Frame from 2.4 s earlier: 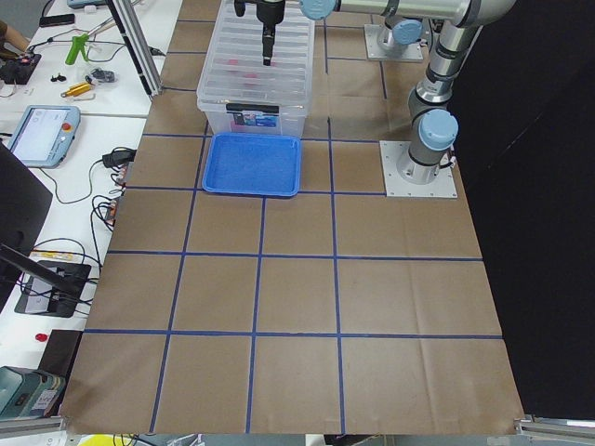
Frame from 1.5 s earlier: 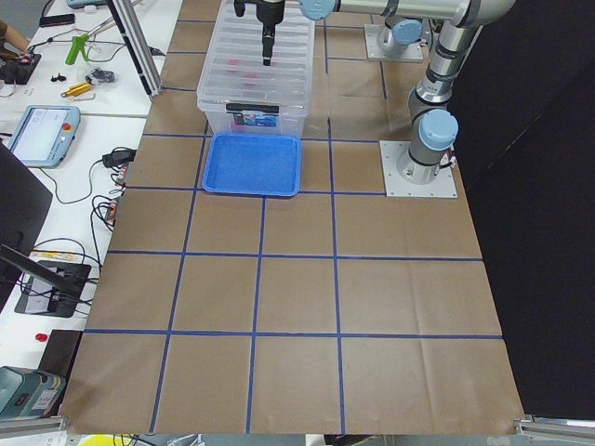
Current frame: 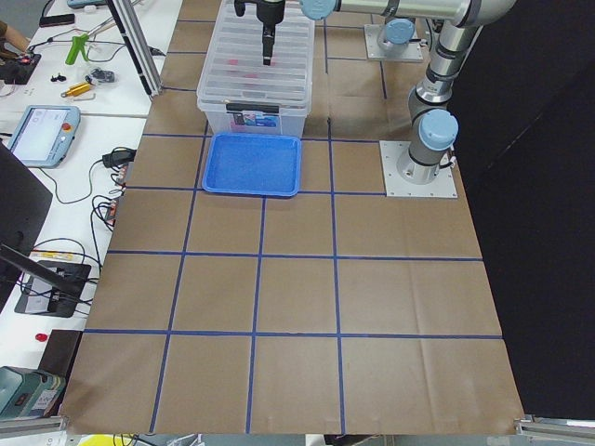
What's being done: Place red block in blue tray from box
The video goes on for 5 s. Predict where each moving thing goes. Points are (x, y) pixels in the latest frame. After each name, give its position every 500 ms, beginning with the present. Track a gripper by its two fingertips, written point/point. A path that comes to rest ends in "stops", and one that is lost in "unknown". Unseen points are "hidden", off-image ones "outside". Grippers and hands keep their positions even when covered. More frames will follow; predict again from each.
clear plastic box lid: (260, 44) (261, 41) (262, 37) (263, 29) (265, 21) (266, 15) stops
black two-finger gripper: (267, 65)/(269, 55) (266, 66)/(269, 55) (266, 67)/(270, 55) (266, 71)/(275, 58) (267, 75)/(279, 60) (265, 79)/(282, 63) (259, 81)/(281, 71) (253, 84)/(279, 79) (250, 90)/(278, 88) (250, 99)/(277, 97) (252, 104)/(274, 103)

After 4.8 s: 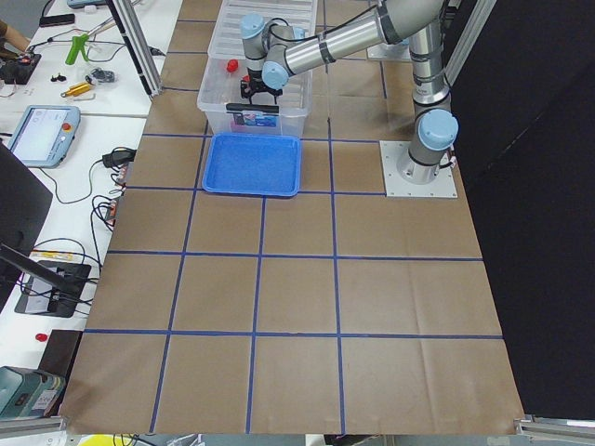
red block: (263, 103) hidden hidden hidden hidden (264, 85) (258, 108) (256, 131) (255, 151) (254, 157) (254, 164)
black two-finger gripper: (250, 104)/(276, 102) (254, 105)/(272, 103) (258, 102)/(269, 102) (259, 94)/(270, 93) (260, 85)/(271, 85) (259, 85)/(271, 84) (253, 108)/(265, 108) (251, 131)/(263, 130) (249, 150)/(261, 149) (247, 156)/(263, 154) (245, 162)/(264, 160)

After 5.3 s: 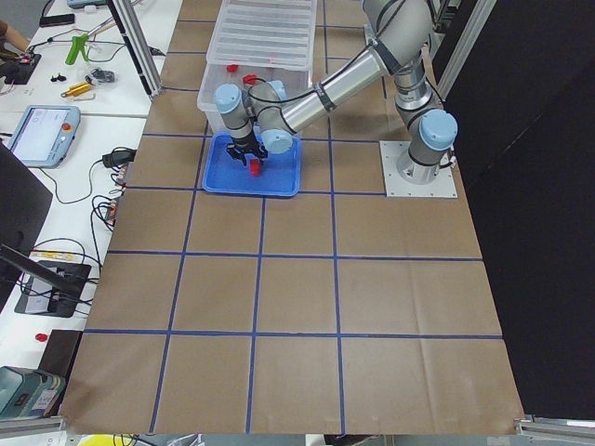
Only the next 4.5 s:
clear plastic box lid: (266, 17) (265, 22) (264, 28) (263, 33) (262, 37) (262, 40) stops
black two-finger gripper: (244, 165)/(265, 163) (247, 142)/(272, 139) (251, 118)/(280, 113) (260, 93)/(289, 85) (266, 86)/(288, 73) (271, 79)/(283, 66) (276, 74)/(280, 61) (278, 72)/(281, 59) stops

